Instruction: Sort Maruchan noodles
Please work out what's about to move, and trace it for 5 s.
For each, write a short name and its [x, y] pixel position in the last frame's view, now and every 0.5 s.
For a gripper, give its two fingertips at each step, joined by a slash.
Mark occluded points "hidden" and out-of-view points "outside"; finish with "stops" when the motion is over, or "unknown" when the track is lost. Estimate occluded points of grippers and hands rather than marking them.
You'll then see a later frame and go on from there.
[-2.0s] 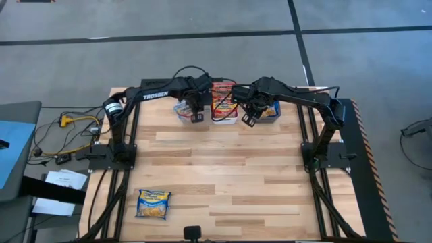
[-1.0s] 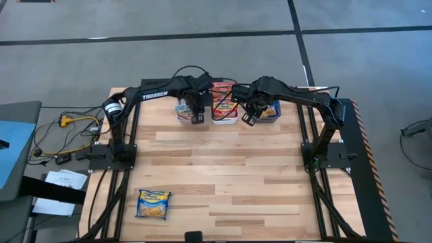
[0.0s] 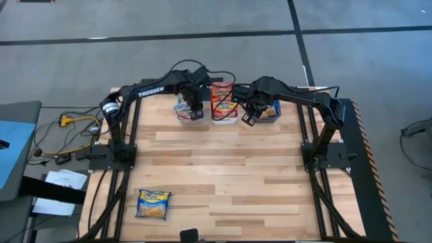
robot's left gripper: [202, 110]/[202, 110] [189, 101]/[189, 101] [164, 118]/[165, 118] [165, 131]/[167, 135] [152, 143]/[154, 149] [149, 167]/[152, 172] [153, 186]/[155, 191] [154, 189]/[155, 194] [157, 187]/[157, 193] [158, 193]/[159, 200] [156, 197]/[157, 203]
robot's right gripper: [257, 111]/[261, 105] [256, 118]/[260, 112] [254, 125]/[257, 119] [251, 130]/[254, 124] [249, 139]/[251, 132] [248, 149]/[249, 141] stops

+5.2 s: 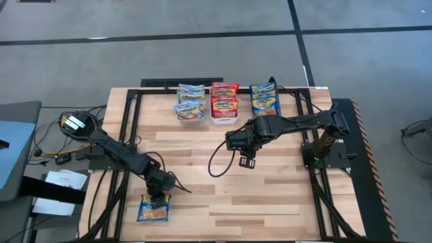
dark blue noodle packet: [154, 208] [171, 198] [189, 188] [198, 180] [205, 175] [206, 174] [210, 171] [215, 165] [221, 160] [227, 154] [228, 153]
robot's left gripper: [158, 199]/[159, 202] [171, 200]/[171, 200] [192, 183]/[192, 183] [200, 175]/[200, 175] [206, 170]/[206, 170] [207, 169]/[207, 169] [209, 167]/[209, 167] [216, 162]/[216, 162] [224, 155]/[224, 155] [226, 150]/[226, 150] [226, 148]/[226, 148]
robot's right gripper: [245, 151]/[247, 144] [256, 148]/[258, 140] [262, 138]/[264, 131] [272, 139]/[276, 132] [266, 153]/[272, 148] [243, 169]/[248, 164] [234, 167]/[238, 161] [232, 158]/[238, 150] [233, 157]/[238, 149] [229, 157]/[235, 148] [228, 150]/[233, 145]

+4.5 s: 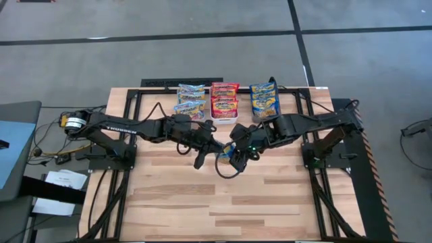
dark blue noodle packet: [227, 154] [228, 153] [230, 152] [234, 147] [248, 125] [259, 109] [264, 101] [265, 101] [263, 103] [262, 106] [262, 108]
robot's left gripper: [226, 150]/[226, 150] [226, 148]/[226, 148] [226, 145]/[226, 145] [226, 137]/[226, 140] [223, 121]/[223, 124] [220, 106]/[220, 109] [218, 97]/[218, 100] [217, 94]/[218, 97] [216, 93]/[217, 96] [216, 95]/[217, 98] [214, 91]/[216, 94]
robot's right gripper: [229, 157]/[235, 148] [228, 150]/[233, 145] [231, 148]/[231, 148] [237, 148]/[237, 148] [250, 135]/[250, 135] [265, 103]/[265, 103] [272, 103]/[272, 103] [270, 105]/[270, 105] [267, 101]/[267, 101] [267, 103]/[267, 103] [269, 104]/[270, 103]

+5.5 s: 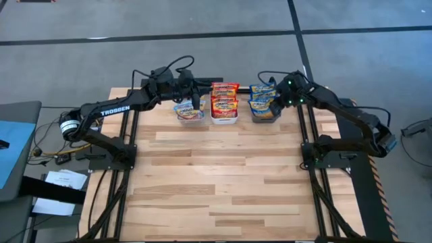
robot's left gripper: [211, 85]/[213, 88] [211, 84]/[213, 87] [211, 84]/[213, 87] [211, 83]/[213, 86] [212, 84]/[213, 87] [212, 84]/[213, 87] [212, 85]/[214, 88] [207, 86]/[208, 89] [194, 109]/[194, 113] [179, 123]/[179, 127] [172, 131]/[172, 135]
robot's right gripper: [269, 103]/[273, 100] [272, 108]/[277, 105] [271, 113]/[276, 111] [266, 115]/[271, 113] [268, 113]/[272, 112] [257, 103]/[260, 102] [257, 108]/[261, 107] [260, 99]/[264, 98] [258, 97]/[261, 94] [253, 95]/[256, 93] [247, 105]/[248, 104]

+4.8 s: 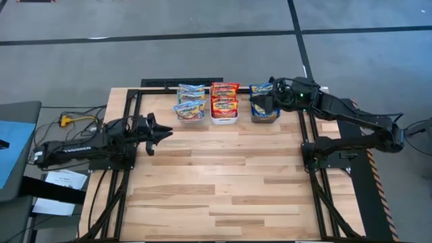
robot's right gripper: [249, 98]/[251, 97] [248, 111]/[249, 109] [284, 104]/[284, 99] [290, 116]/[289, 111] [275, 128]/[275, 123] [270, 132]/[271, 128] stops

